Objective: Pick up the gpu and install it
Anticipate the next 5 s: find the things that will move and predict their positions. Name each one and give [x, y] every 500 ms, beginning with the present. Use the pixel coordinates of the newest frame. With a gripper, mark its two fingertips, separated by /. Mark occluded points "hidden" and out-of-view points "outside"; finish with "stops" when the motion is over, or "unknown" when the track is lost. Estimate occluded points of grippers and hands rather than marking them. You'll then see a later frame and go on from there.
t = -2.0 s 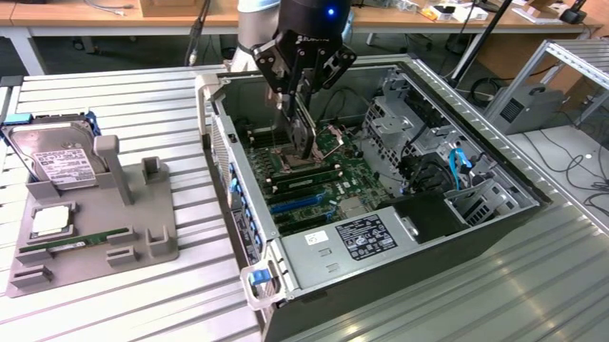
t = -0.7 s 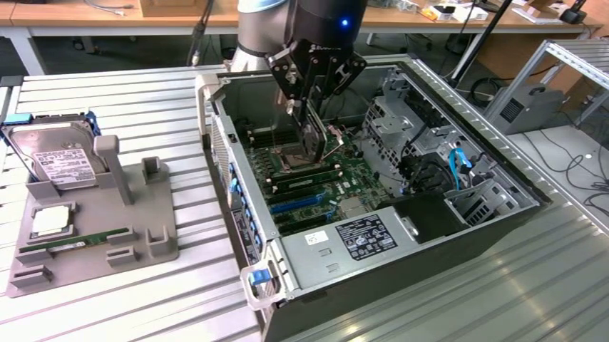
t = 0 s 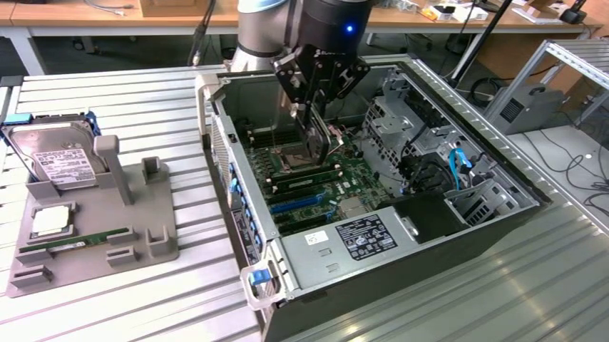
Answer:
graphics card: [310, 130] [310, 134] [310, 137] [310, 140] [311, 143] [317, 144] [325, 143] [332, 141] stops
gripper: [314, 119]/[304, 120] [315, 122]/[304, 123] [315, 126]/[304, 128] [314, 129]/[304, 131] [314, 136]/[304, 137] [318, 140]/[308, 141] [329, 140]/[320, 141] [344, 138]/[335, 139] stops

